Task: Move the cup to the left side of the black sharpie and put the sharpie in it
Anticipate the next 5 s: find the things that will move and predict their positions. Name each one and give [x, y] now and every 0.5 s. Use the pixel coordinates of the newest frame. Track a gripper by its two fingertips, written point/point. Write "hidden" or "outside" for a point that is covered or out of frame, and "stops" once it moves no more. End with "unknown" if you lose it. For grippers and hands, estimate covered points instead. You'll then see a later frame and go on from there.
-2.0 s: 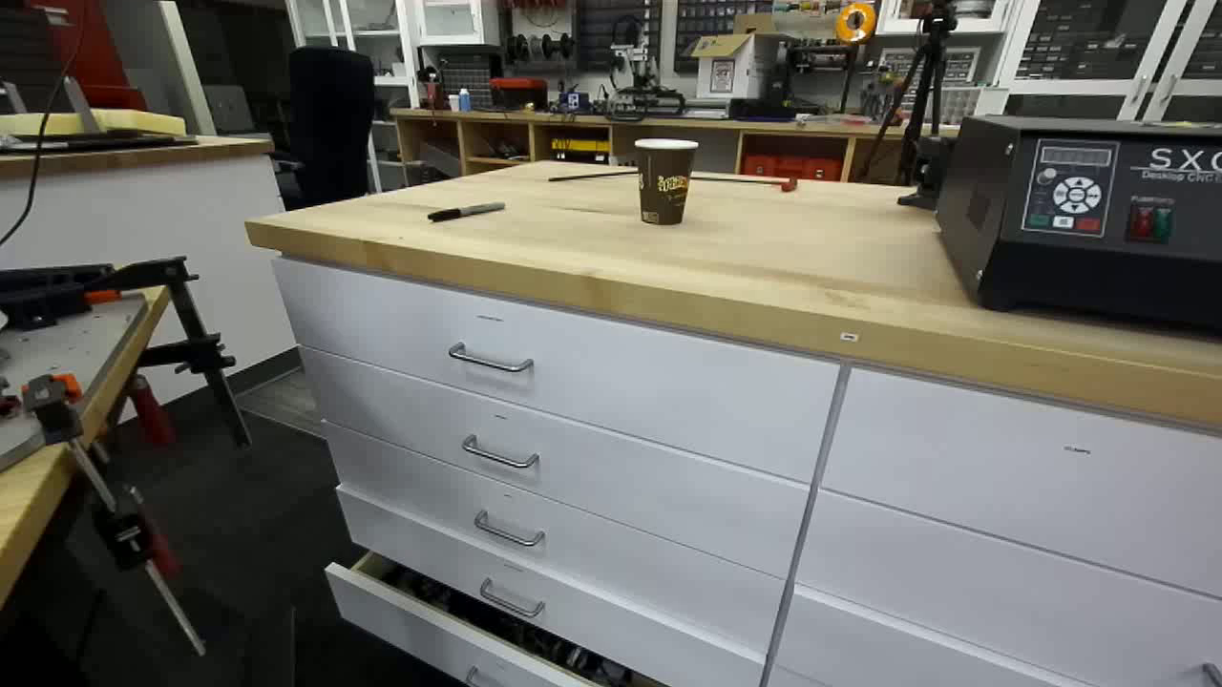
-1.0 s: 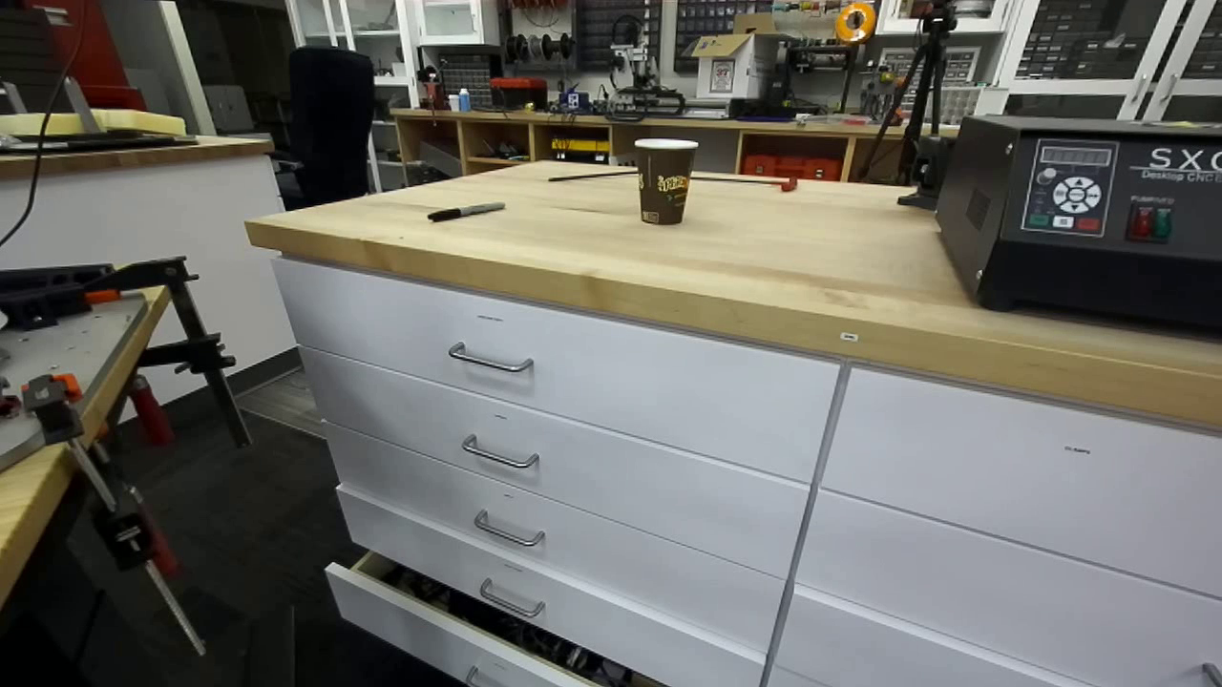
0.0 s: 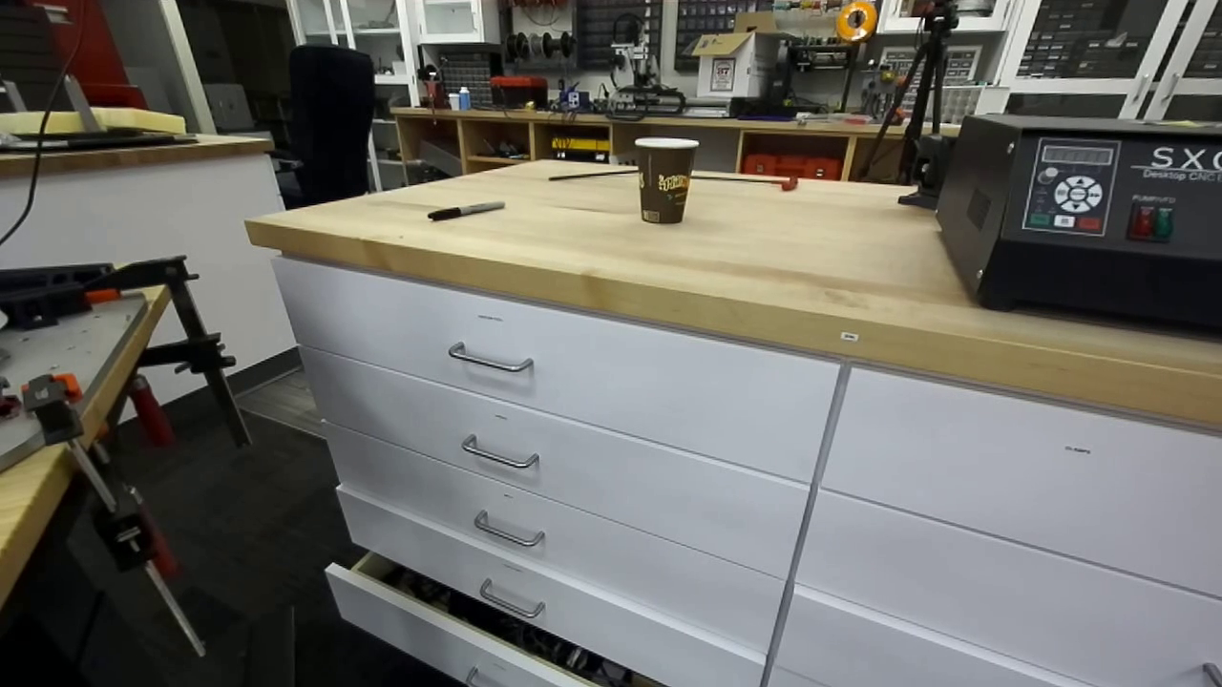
brown paper cup: [664, 181] [664, 181] [664, 181] [664, 181] [664, 181] [663, 181] [664, 181] [664, 179] [664, 172] [639, 155] [590, 130]
gripper: outside/[533, 2] [619, 47]/[562, 50] [654, 68]/[601, 70] [688, 71]/[638, 78] [683, 125]/[638, 127] [692, 152]/[650, 153] [699, 158]/[669, 159] [694, 159]/[686, 159] [690, 147]/[689, 147] [664, 130]/[663, 130] [614, 104]/[613, 104]

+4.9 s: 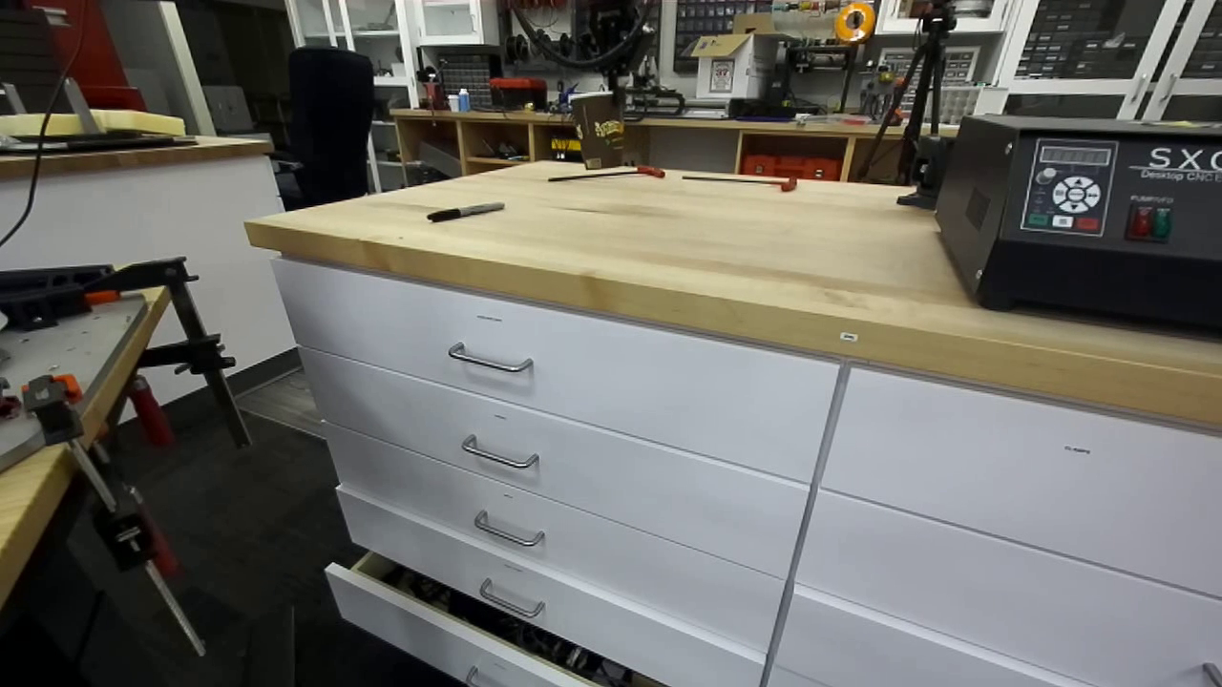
brown paper cup: [598, 130] [546, 134] [509, 143] [481, 150] [476, 155] stops
gripper: [622, 106]/[621, 106] [564, 111]/[563, 111] [527, 123]/[526, 123] [503, 129]/[502, 128] [497, 135]/[493, 134] [510, 126]/[484, 122] [518, 82]/[471, 77] [512, 107]/[464, 103] [510, 150]/[462, 144] [506, 191]/[460, 185] [506, 198]/[466, 195]

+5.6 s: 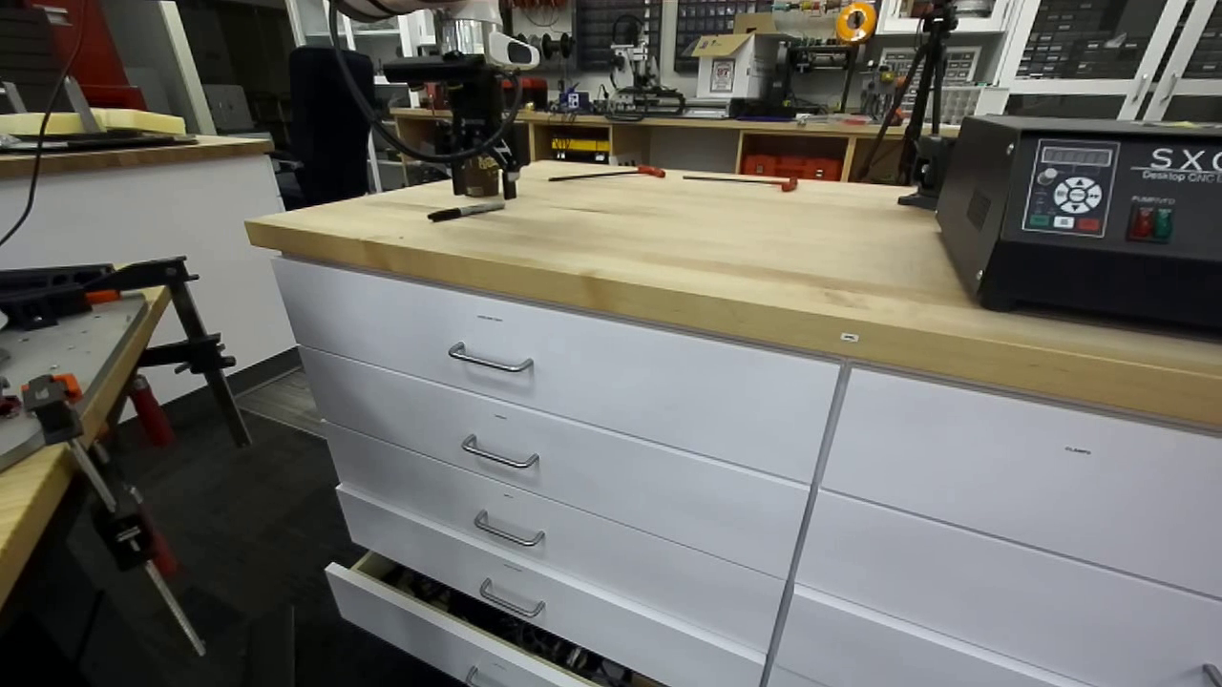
black sharpie marker: [466, 212] [466, 212] [467, 212] [469, 210] [470, 206] [471, 172] [463, 131] [453, 89] [439, 82] [430, 91] [440, 97]
gripper: [509, 199]/[463, 196] [502, 210]/[458, 205] [491, 215]/[468, 213] [484, 214]/[477, 214] [483, 210]/[477, 210] [487, 178]/[480, 178] [480, 138]/[473, 139] [464, 90]/[457, 91] [448, 73]/[440, 74] [437, 85]/[430, 85] [445, 86]/[437, 87]

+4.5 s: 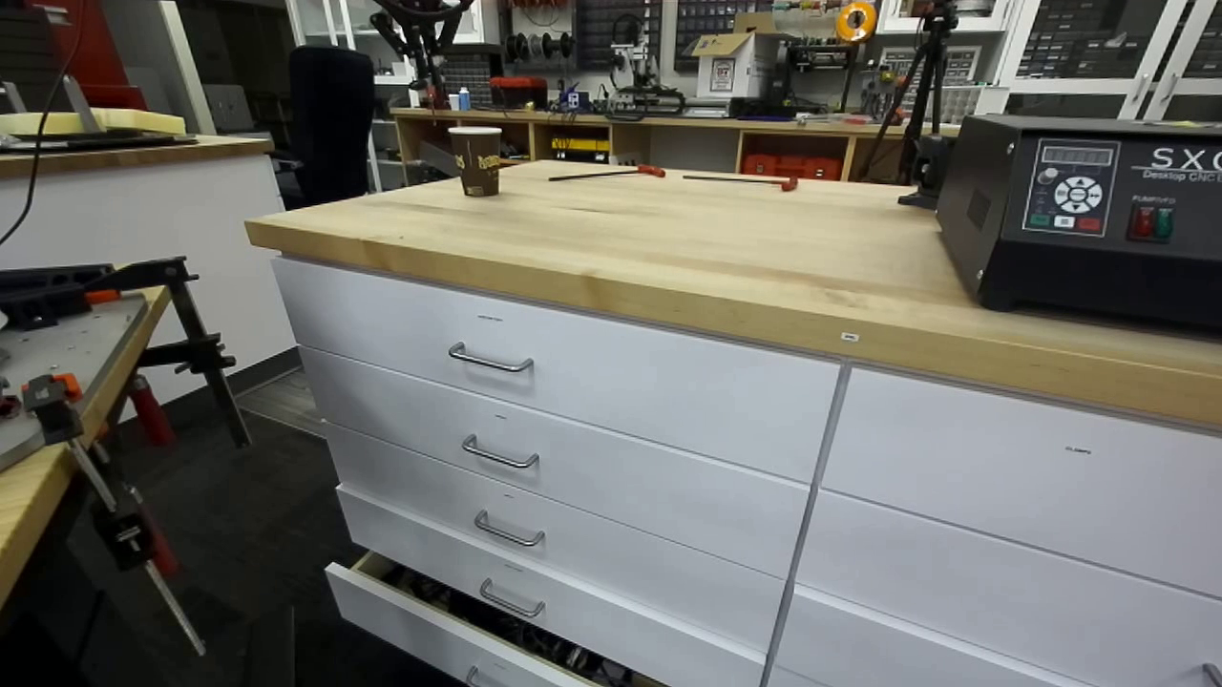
black sharpie marker: [430, 92] [441, 97] [450, 100] [457, 101] [461, 101] [458, 101] [457, 104] [463, 116] [470, 130] [473, 135] [473, 144]
gripper: [436, 85]/[429, 86] [446, 87]/[439, 87] [462, 94]/[455, 94] [472, 92]/[465, 92] [473, 92]/[467, 92] [463, 97]/[456, 97] [456, 104]/[449, 104] [462, 112]/[456, 112] [476, 129]/[470, 129] [483, 126]/[476, 126] [508, 107]/[481, 109]

